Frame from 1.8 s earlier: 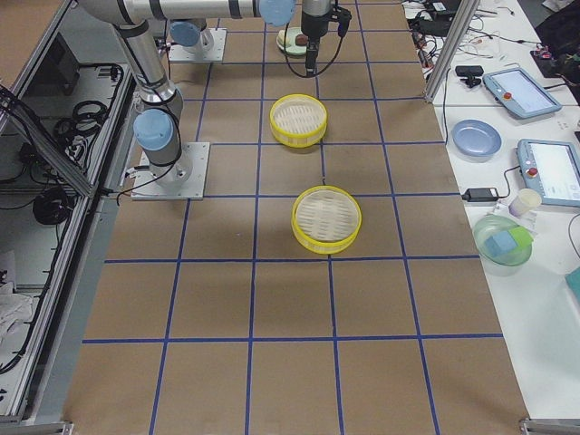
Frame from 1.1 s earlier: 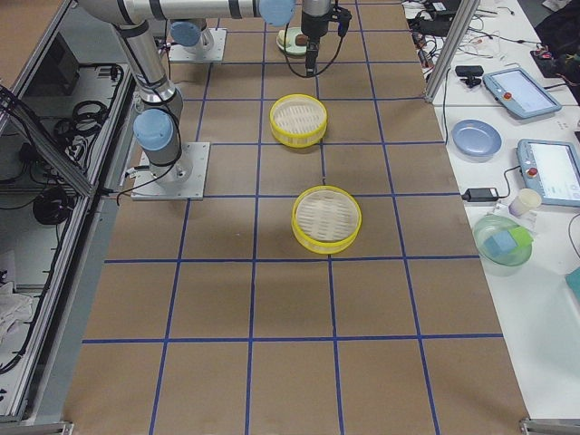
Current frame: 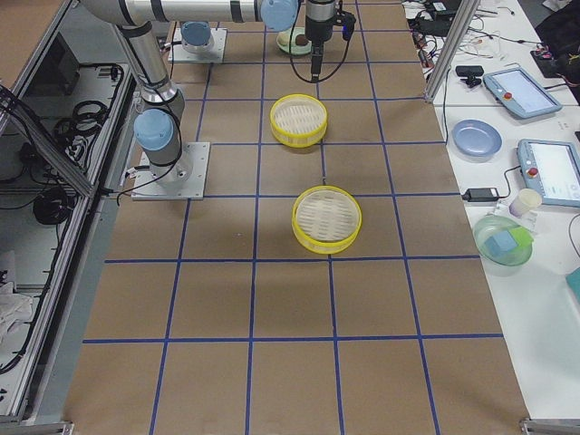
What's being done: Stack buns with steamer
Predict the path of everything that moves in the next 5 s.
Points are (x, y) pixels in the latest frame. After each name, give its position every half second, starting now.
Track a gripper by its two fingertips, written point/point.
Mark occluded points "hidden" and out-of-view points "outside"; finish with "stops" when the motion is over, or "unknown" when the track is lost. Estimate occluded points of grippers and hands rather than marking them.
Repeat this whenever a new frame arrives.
yellow steamer basket: (326, 219) (326, 219) (326, 219) (326, 219) (326, 219) (326, 221) (326, 221) (324, 204) (320, 182) (315, 157) (310, 132)
pale cream bun: (286, 40) (286, 40) (286, 40) (286, 40) (286, 40) (293, 35) (301, 29) (310, 45) hidden hidden hidden
robot's left gripper: (302, 2)/(298, 10) (291, 20)/(287, 28) (288, 27)/(283, 34) (287, 30)/(283, 36) (285, 35)/(284, 38) (293, 32)/(293, 33) (305, 27)/(306, 28) (313, 40)/(314, 41) (309, 72)/(309, 73) (299, 96)/(300, 96) (298, 93)/(303, 97)
robot's right gripper: (316, 64)/(315, 81) (323, 87)/(322, 106) (332, 122)/(332, 142) (339, 174)/(345, 197) (346, 217)/(358, 240) (343, 237)/(353, 255) (346, 245)/(347, 248) (341, 230)/(342, 232) (331, 194)/(332, 196) (315, 157)/(316, 159) (308, 147)/(308, 149)

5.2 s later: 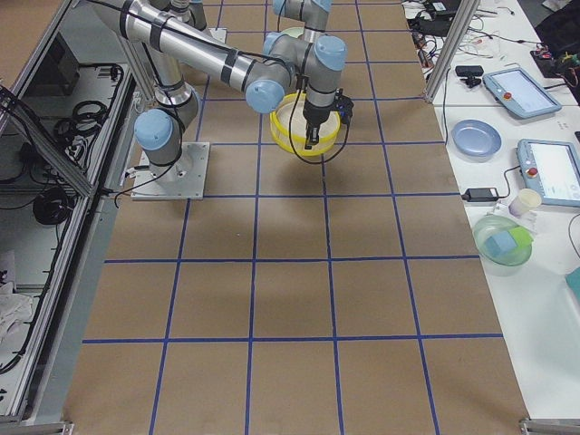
yellow steamer basket: (308, 121) (309, 114) (308, 111) (307, 107) (304, 103) (303, 103) (301, 104) stops
robot's left gripper: (300, 86)/(308, 93) (299, 87)/(307, 94) (313, 58)/(319, 67) (317, 22)/(318, 34) (308, 15)/(306, 26) (303, 23)/(302, 34) (302, 32)/(303, 42) (304, 36)/(304, 40) (312, 23)/(312, 24) (315, 13)/(315, 14) (311, 20)/(312, 20)
robot's right gripper: (308, 146)/(308, 148) (308, 140)/(308, 142) (308, 136)/(308, 138) (310, 127)/(310, 129) (309, 124)/(309, 125) (306, 124)/(307, 125) (308, 127)/(308, 128) stops

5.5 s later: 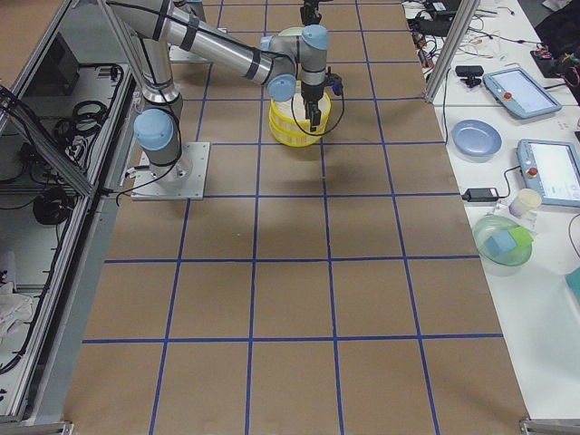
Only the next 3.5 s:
robot's left gripper: (308, 41)/(309, 42) (304, 65)/(305, 66) (296, 81)/(297, 82) (294, 72)/(302, 79) (299, 63)/(309, 70) (315, 23)/(319, 34) outside outside
robot's right gripper: (309, 118)/(313, 130) (312, 91)/(318, 106) (310, 65)/(317, 80) (308, 55)/(315, 71) (309, 52)/(314, 68) (308, 54)/(313, 70) (310, 51)/(312, 68) (310, 47)/(310, 65)

